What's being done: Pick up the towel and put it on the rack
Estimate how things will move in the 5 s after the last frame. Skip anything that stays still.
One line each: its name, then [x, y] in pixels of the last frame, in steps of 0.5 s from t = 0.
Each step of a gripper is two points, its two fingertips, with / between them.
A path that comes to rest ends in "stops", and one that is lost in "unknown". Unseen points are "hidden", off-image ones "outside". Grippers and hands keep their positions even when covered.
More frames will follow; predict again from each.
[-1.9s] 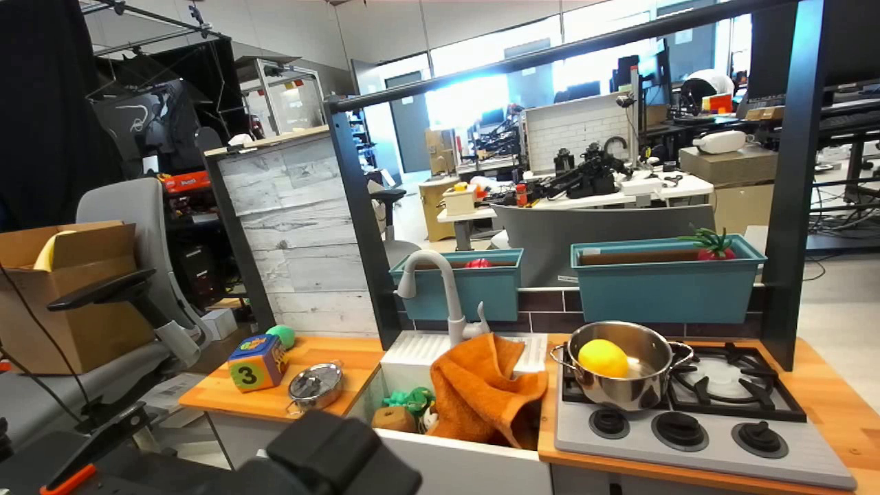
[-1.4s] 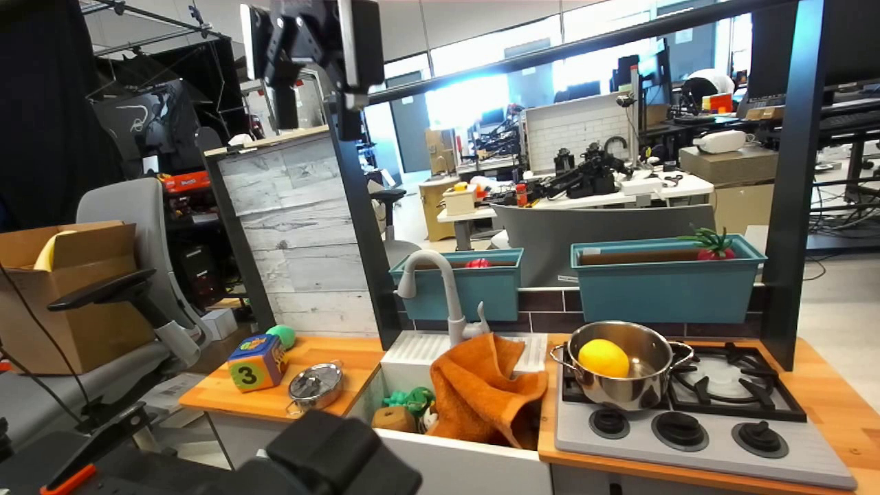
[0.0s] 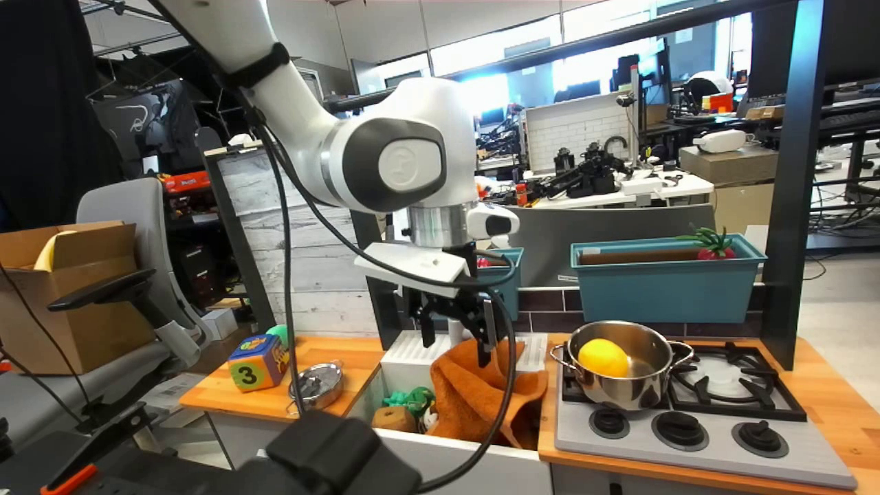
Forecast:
gripper: [482, 362]/[432, 344] [490, 400]/[441, 382] [511, 365]/[464, 357] [510, 374]/[464, 363] [495, 378]/[461, 364] [480, 378]/[471, 373] [471, 387]/[471, 386] [484, 437]/[462, 426] [521, 409]/[468, 398] [504, 385]/[453, 374] [490, 381]/[444, 365]

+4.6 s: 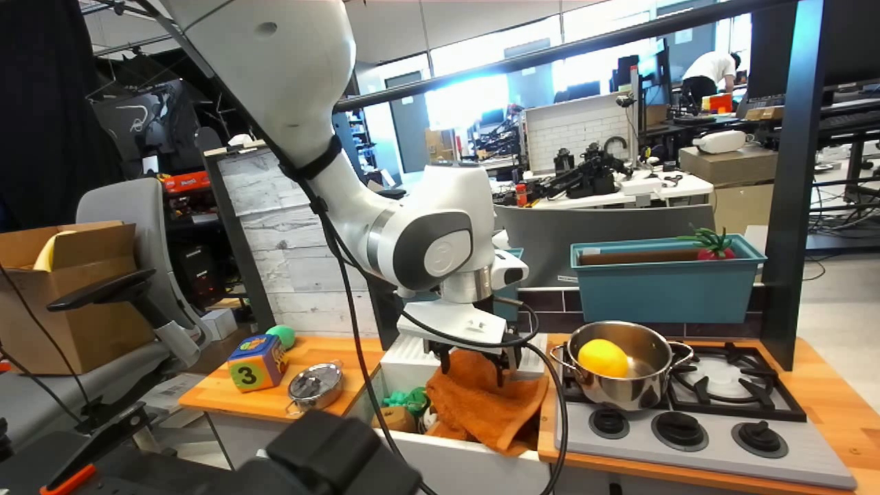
orange towel: [485, 399] [484, 397] [484, 398] [484, 399] [485, 399] [488, 398] [490, 386] [489, 378] [485, 389] stops
gripper: [499, 383]/[449, 371] [489, 383]/[444, 366] [484, 388]/[444, 368] [473, 385]/[456, 376] [470, 377]/[469, 377] [479, 376]/[478, 376] [477, 346]/[477, 346] [448, 257]/[447, 257] [409, 142]/[404, 141] [407, 117]/[371, 103] [423, 218]/[377, 198]

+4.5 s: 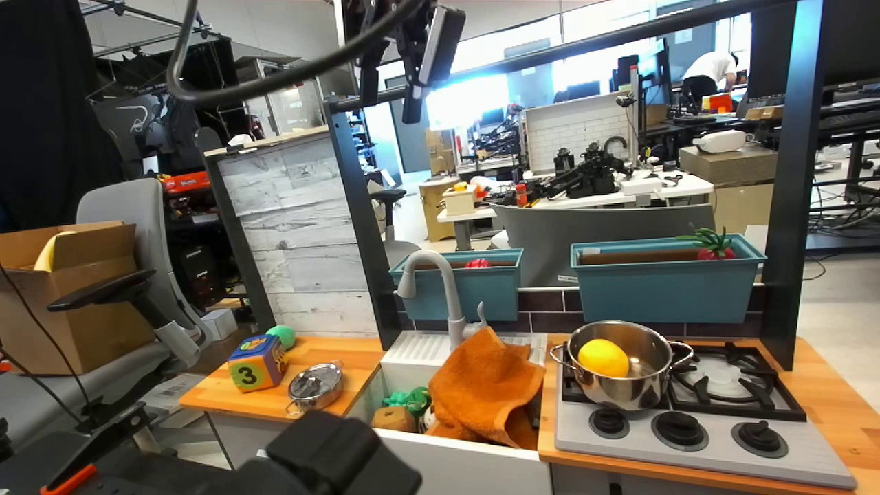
orange towel: [485, 389] [485, 389] [485, 389] [485, 390] [485, 391] [485, 391] [482, 382] [475, 353] [459, 263] hidden hidden
gripper: [408, 122]/[370, 107] [425, 225]/[379, 204] [460, 316]/[416, 292] [481, 363]/[440, 339] [490, 368]/[453, 348] [488, 357]/[473, 350] [491, 351]/[489, 350] [476, 283]/[474, 282] [449, 143]/[447, 142] outside outside

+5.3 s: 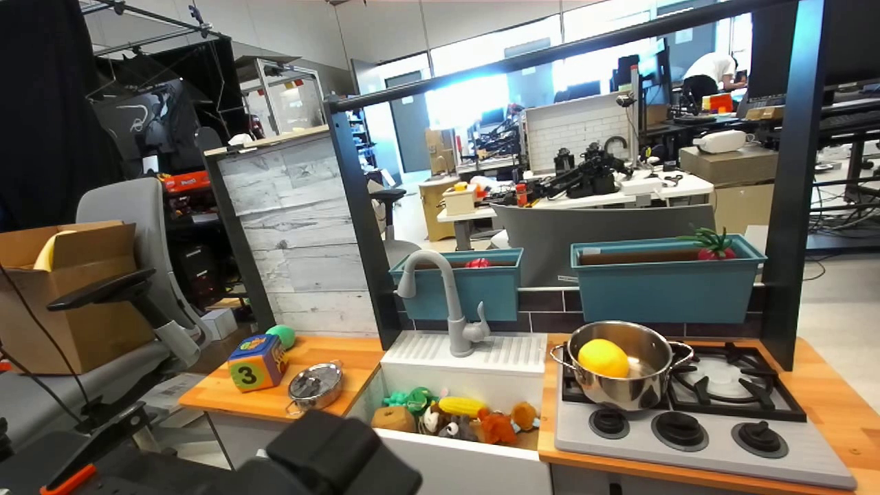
orange towel: hidden [447, 3] [453, 14] [459, 27] [465, 36] [454, 46] [423, 89] [443, 43] [456, 42] [474, 57] [484, 75]
gripper: outside outside outside outside outside outside outside outside outside outside [500, 3]/[500, 1]

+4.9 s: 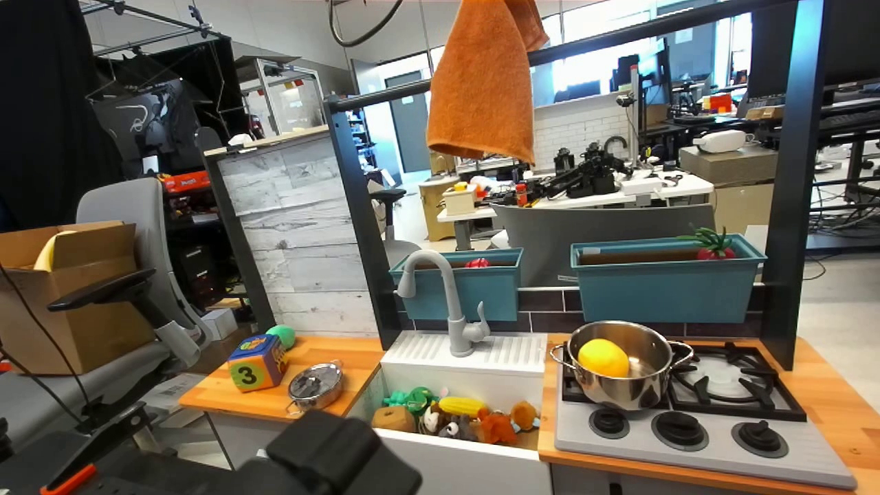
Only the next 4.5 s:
orange towel: [484, 73] [485, 82] [488, 95] [491, 95] [486, 98] [483, 100] [483, 100] [488, 100] stops
gripper: outside [517, 26]/[516, 25] [534, 61]/[534, 59] [543, 68]/[543, 67] [538, 64]/[538, 49] [531, 60]/[534, 33] [531, 60]/[535, 32] [545, 52]/[555, 22] [560, 42]/[572, 11] [577, 45]/[590, 16]

